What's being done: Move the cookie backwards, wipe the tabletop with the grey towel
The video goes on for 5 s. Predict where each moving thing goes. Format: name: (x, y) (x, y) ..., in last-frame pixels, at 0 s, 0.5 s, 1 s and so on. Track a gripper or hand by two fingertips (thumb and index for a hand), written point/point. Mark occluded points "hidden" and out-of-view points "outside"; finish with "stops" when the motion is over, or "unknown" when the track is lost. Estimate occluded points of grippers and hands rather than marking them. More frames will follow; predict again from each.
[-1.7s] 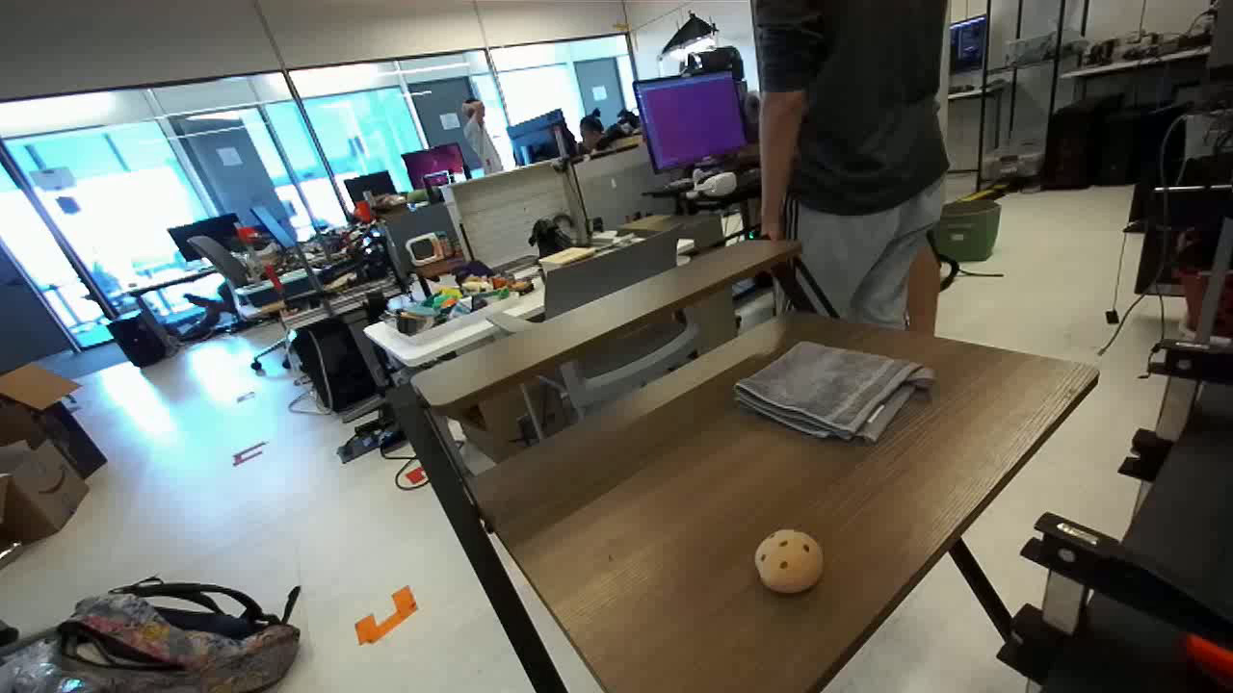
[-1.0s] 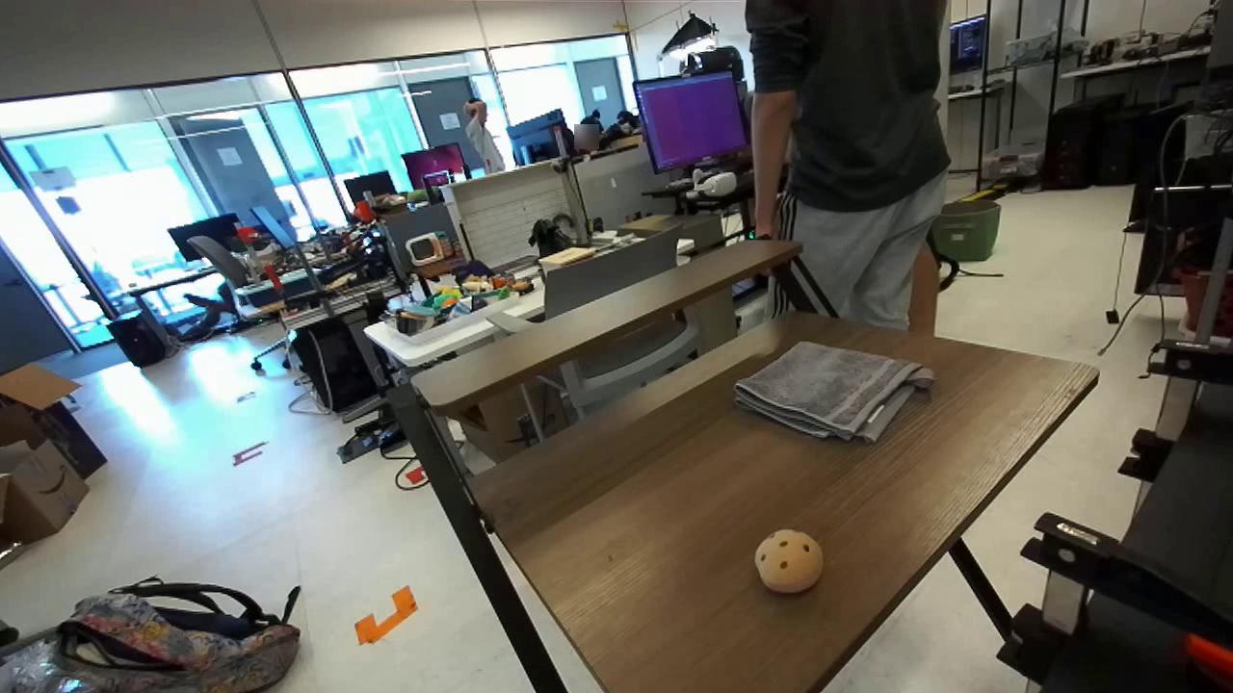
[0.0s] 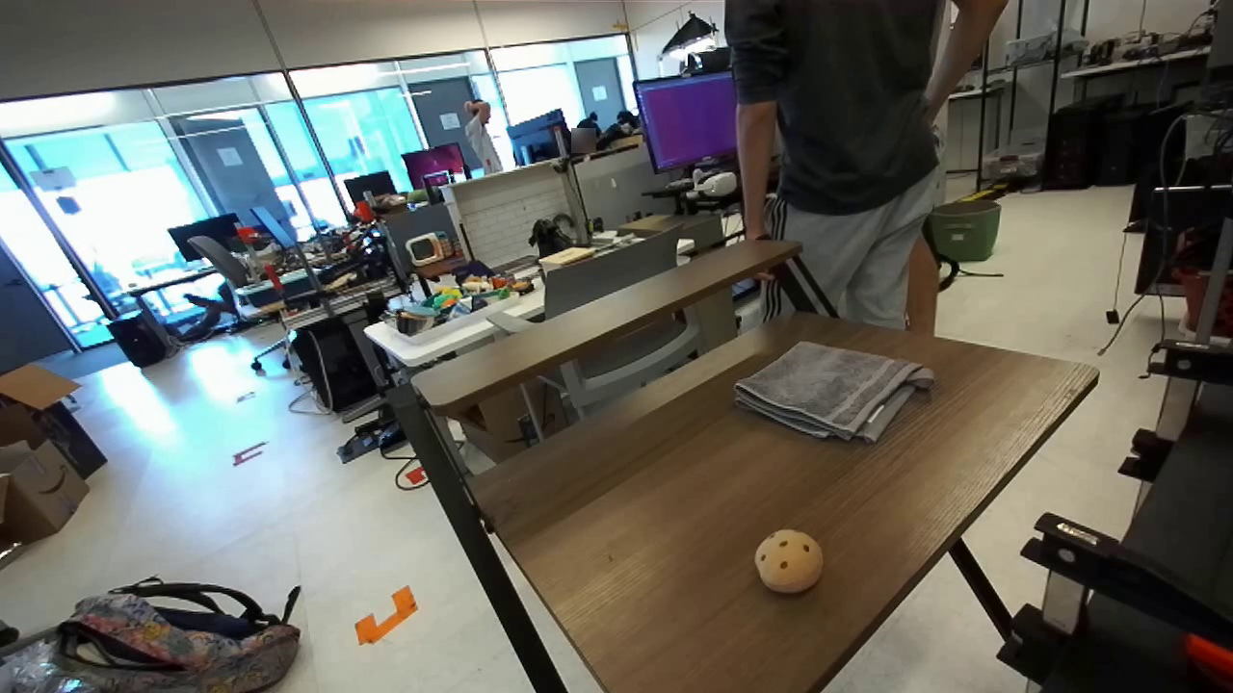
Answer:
gripper: outside outside outside outside outside outside outside outside outside outside outside/(1141, 196)

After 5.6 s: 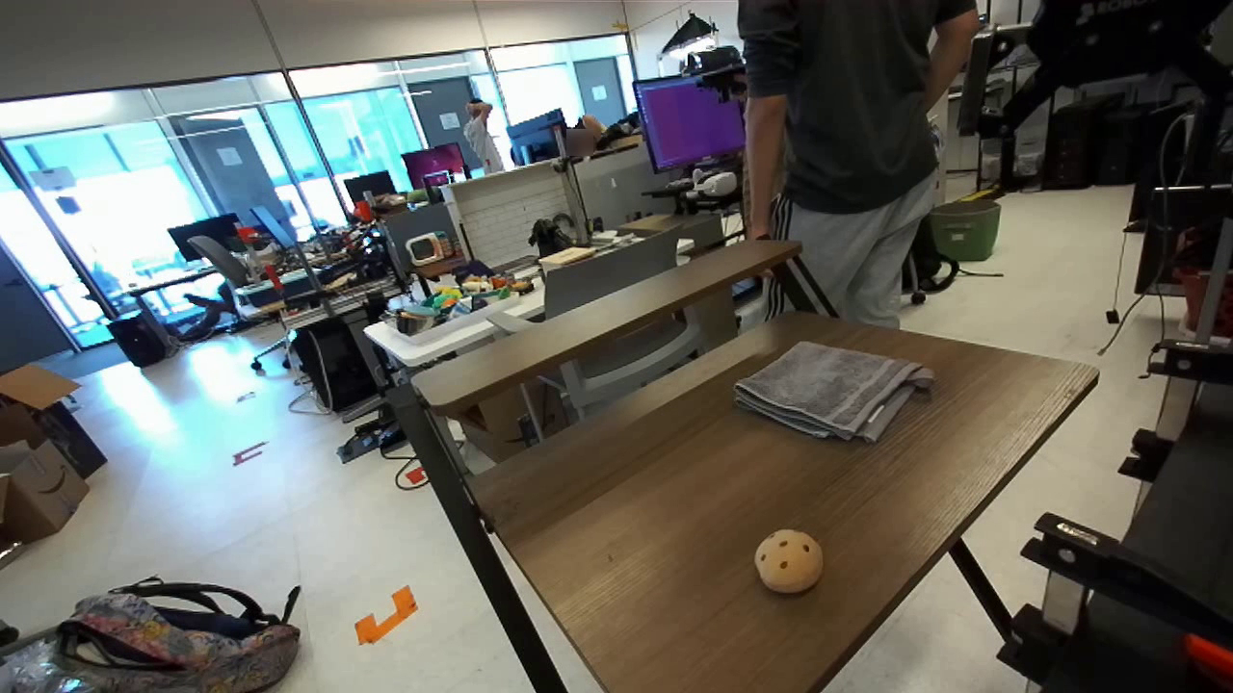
gripper: (1186, 165)/(1013, 183) (1120, 202)/(963, 210) (1153, 217)/(996, 232) (1139, 225)/(1023, 236) (1100, 239)/(992, 242) (1034, 226)/(936, 232) (905, 316)/(819, 345) (854, 436)/(771, 475) (842, 497)/(761, 538) (849, 487)/(769, 525) (844, 487)/(760, 519)

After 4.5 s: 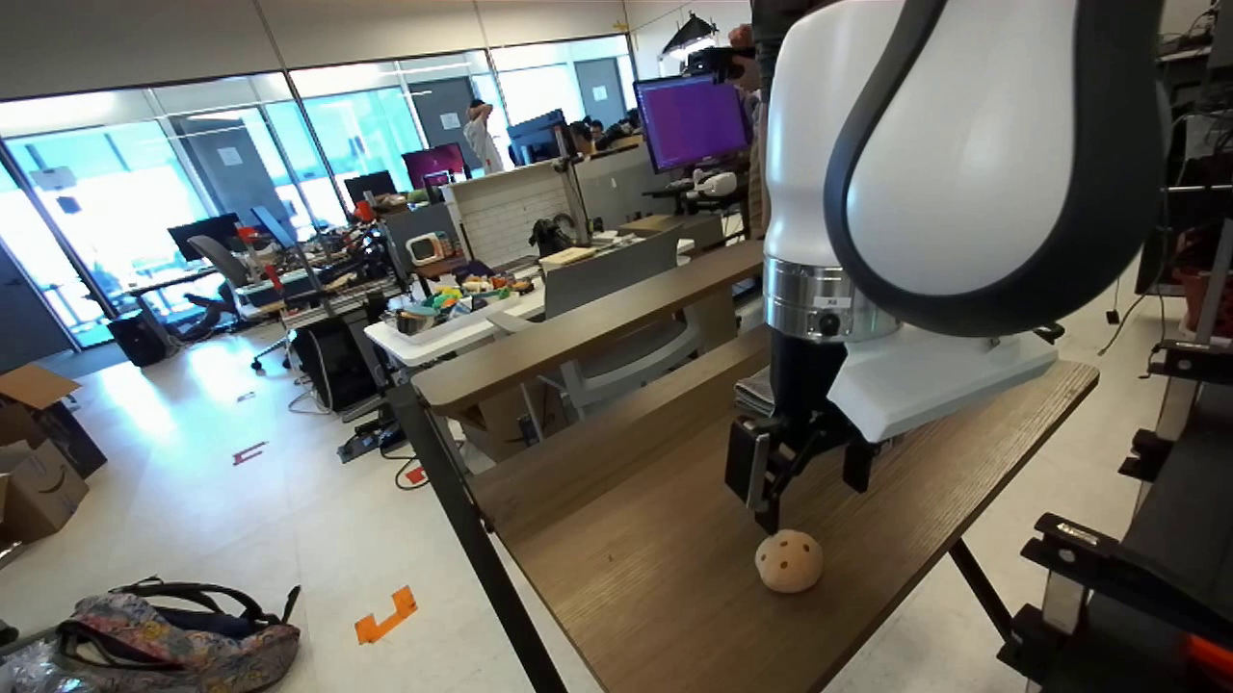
chocolate chip cookie: (788, 560) (788, 560) (788, 560) (796, 561) (765, 551) hidden hidden hidden hidden (663, 433) (661, 433)
gripper: (850, 486)/(770, 524) (843, 488)/(758, 520) (853, 501)/(769, 536) (848, 551)/(775, 594) (779, 550)/(754, 566) (754, 483)/(746, 487) (725, 367)/(717, 369) (665, 408)/(656, 409) (669, 430)/(641, 434) (702, 393)/(634, 409) (850, 321)/(779, 349)

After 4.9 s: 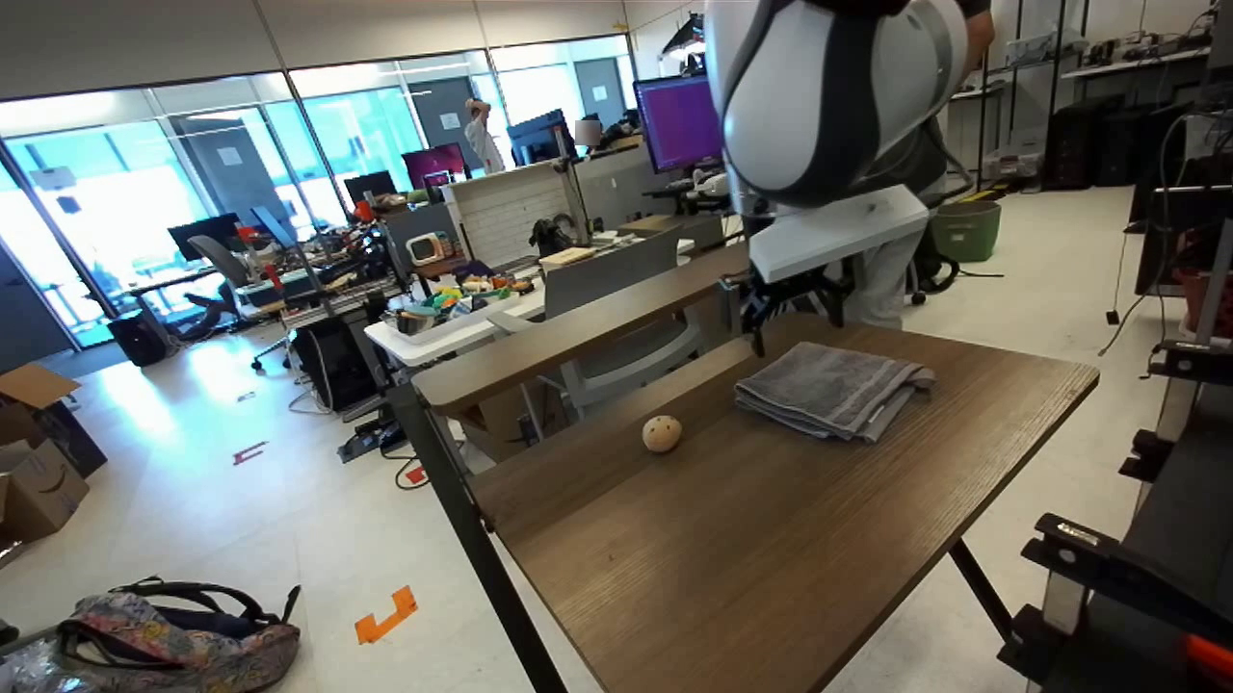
folded grey towel: (832, 391) (832, 391) (832, 391) (829, 395) (814, 414) (848, 379) (853, 346) (813, 350) (799, 371) (842, 399) (873, 418)
human hand: (773, 239)/(765, 252) (772, 239)/(764, 252) (763, 238)/(754, 252) (712, 236)/(690, 252) (671, 235)/(648, 252) stops
gripper: (830, 323)/(760, 350) (917, 346)/(844, 370) (898, 345)/(825, 358) (871, 377)/(800, 389) (849, 415)/(777, 429) (888, 389)/(819, 397) (899, 353)/(838, 347) (847, 356)/(796, 339) (795, 387)/(742, 370) (841, 417)/(773, 412) (917, 430)/(838, 436)

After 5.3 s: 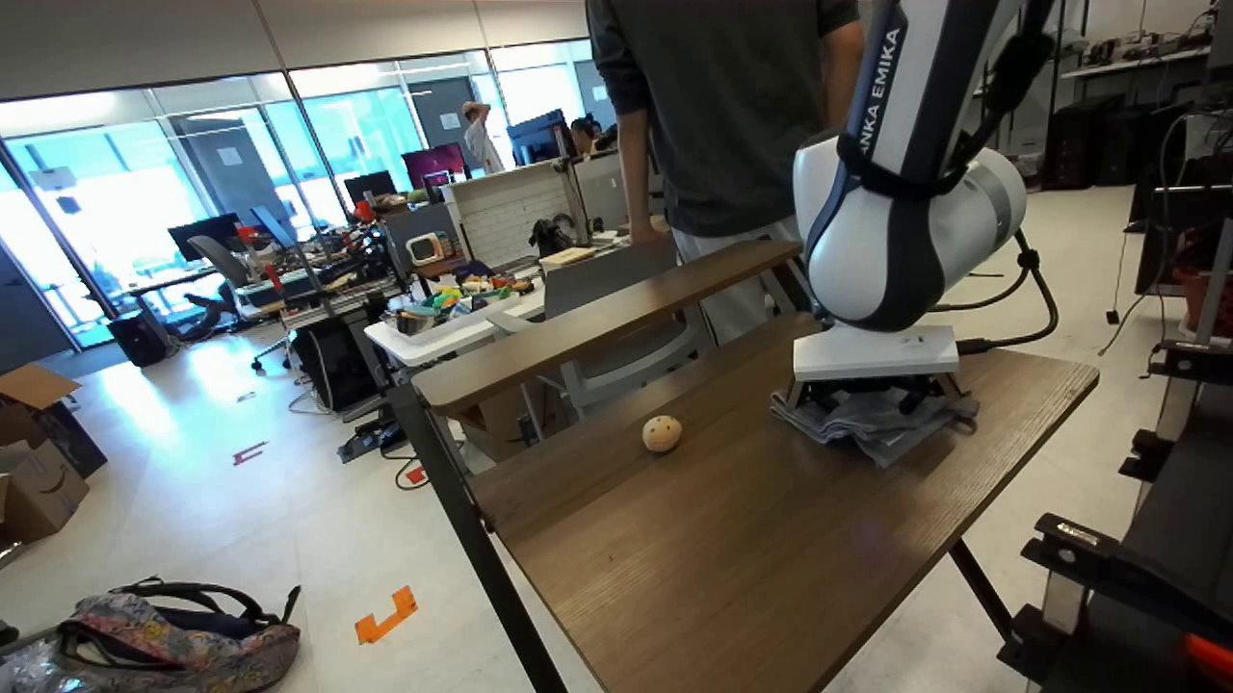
folded grey towel: (873, 416) (921, 392) (952, 393) (880, 457) (761, 581) (755, 542) (834, 422) (890, 404) (873, 467) (805, 544) (749, 531)
gripper: (913, 425)/(835, 429) (955, 398)/(878, 400) (989, 400)/(908, 407) (923, 464)/(837, 461) (823, 587)/(720, 567) (808, 564)/(716, 534) (873, 444)/(799, 421) (931, 422)/(853, 412) (929, 483)/(840, 482) (861, 559)/(763, 555) (806, 543)/(715, 529)

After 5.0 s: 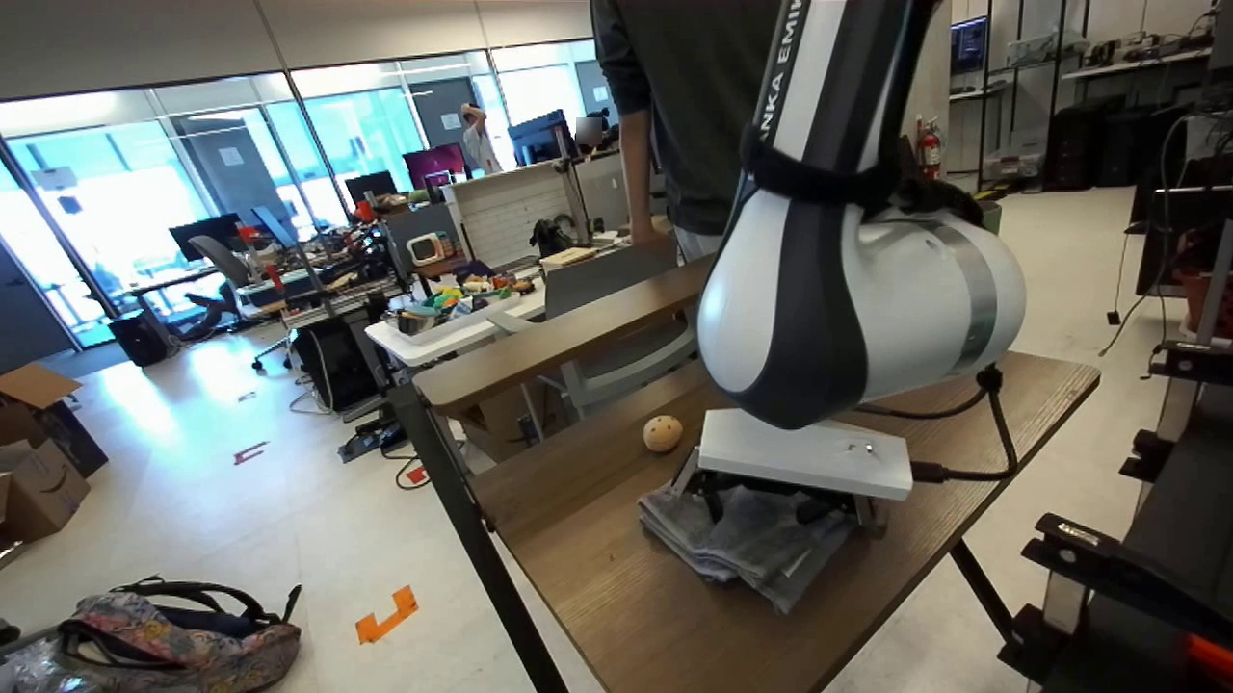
folded grey towel: (749, 531) (809, 423) (818, 368) (780, 347) (734, 366) (748, 369) (802, 385) (911, 403) (973, 407) (942, 426) (894, 464)
gripper: (806, 543)/(715, 529) (845, 444)/(774, 425) (854, 390)/(803, 363) (803, 376)/(768, 343) (751, 393)/(717, 358) (769, 397)/(729, 365) (831, 411)/(772, 387) (964, 427)/(882, 416) (1022, 413)/(933, 415) (990, 432)/(902, 433) (897, 512)/(801, 496)

